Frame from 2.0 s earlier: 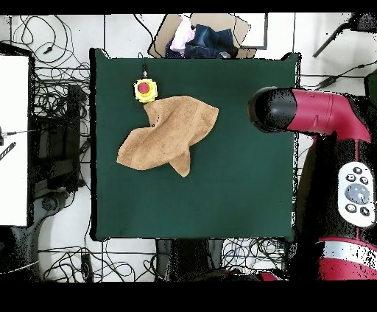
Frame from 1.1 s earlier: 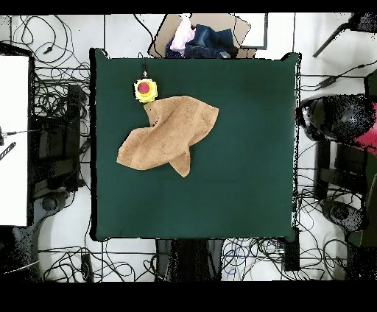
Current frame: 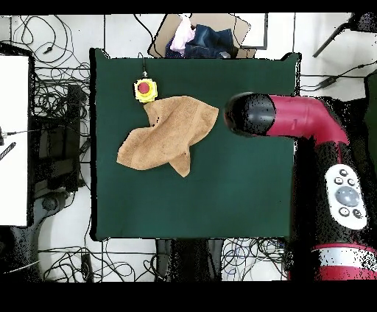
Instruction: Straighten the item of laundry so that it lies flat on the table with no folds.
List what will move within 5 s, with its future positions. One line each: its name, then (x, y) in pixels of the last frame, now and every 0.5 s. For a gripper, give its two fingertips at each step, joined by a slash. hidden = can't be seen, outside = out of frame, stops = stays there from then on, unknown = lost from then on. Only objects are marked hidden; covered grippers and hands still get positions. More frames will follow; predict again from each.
gripper: (239, 114)/(249, 107) (216, 123)/(226, 116) (199, 131)/(209, 125) (198, 133)/(208, 127) (194, 138)/(204, 132) (192, 143)/(201, 137) (188, 145)/(197, 139) (176, 144)/(184, 138) (176, 143)/(185, 137) (180, 147)/(189, 142) (177, 150)/(186, 146)

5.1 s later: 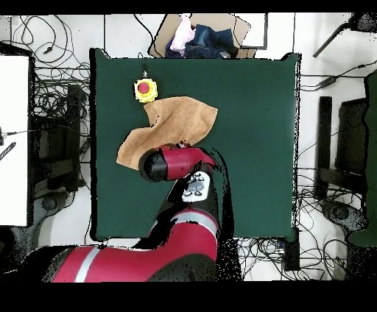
tan towel: (167, 134) (167, 134) (168, 134) (170, 134) (170, 134) (171, 134) (172, 134) (181, 136) (205, 143) (216, 145) (215, 145)
gripper: (176, 151)/(185, 146) (175, 151)/(184, 146) (178, 150)/(186, 146) (181, 150)/(190, 146) (186, 148)/(186, 148) (186, 148)/(186, 148) (187, 147)/(187, 147) (201, 146)/(201, 146) (230, 153)/(230, 153) (240, 154)/(240, 154) (236, 154)/(236, 154)

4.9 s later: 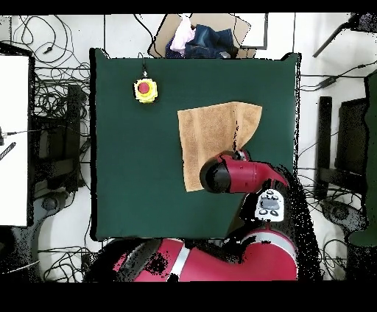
gripper: (236, 154)/(236, 154) (235, 154)/(235, 154) (235, 154)/(235, 154) (238, 154)/(238, 154) (241, 154)/(241, 154) (242, 153)/(242, 153) (242, 152)/(242, 152) (242, 152)/(242, 152) (241, 152)/(241, 152) (241, 151)/(241, 151) (234, 150)/(244, 148)

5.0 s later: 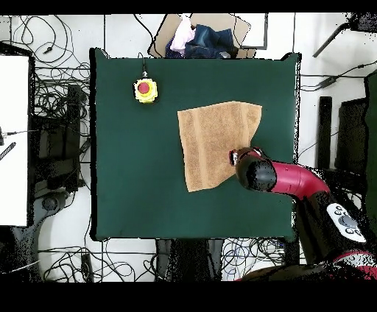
gripper: (234, 150)/(244, 148) (234, 150)/(244, 148) (232, 152)/(242, 149) (224, 154)/(234, 150) (210, 153)/(220, 148) (224, 154)/(234, 150) (232, 157)/(242, 154) (236, 156)/(246, 153) (263, 161)/(274, 159) (290, 181)/(303, 179) (305, 178)/(321, 175)

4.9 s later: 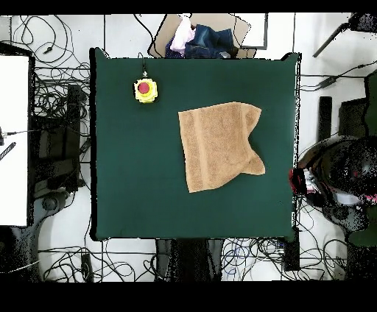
gripper: (305, 179)/(321, 175) (279, 148)/(295, 142) (241, 130)/(253, 123) (221, 141)/(232, 135) (218, 149)/(228, 144) (218, 157)/(228, 152) (214, 159)/(223, 153) (209, 160)/(218, 154) (210, 153)/(219, 147) (210, 154)/(219, 148) (205, 157)/(213, 151)

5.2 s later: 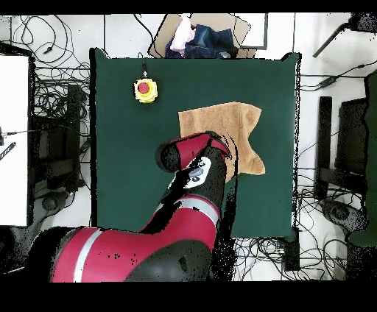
gripper: (206, 157)/(213, 152) (211, 160)/(219, 154) (216, 156)/(224, 150) (220, 160)/(227, 154) (221, 160)/(228, 154) (221, 159)/(228, 154) (220, 159)/(227, 154) (218, 157)/(225, 153) (211, 156)/(219, 152) (207, 154)/(215, 150) (207, 154)/(214, 150)

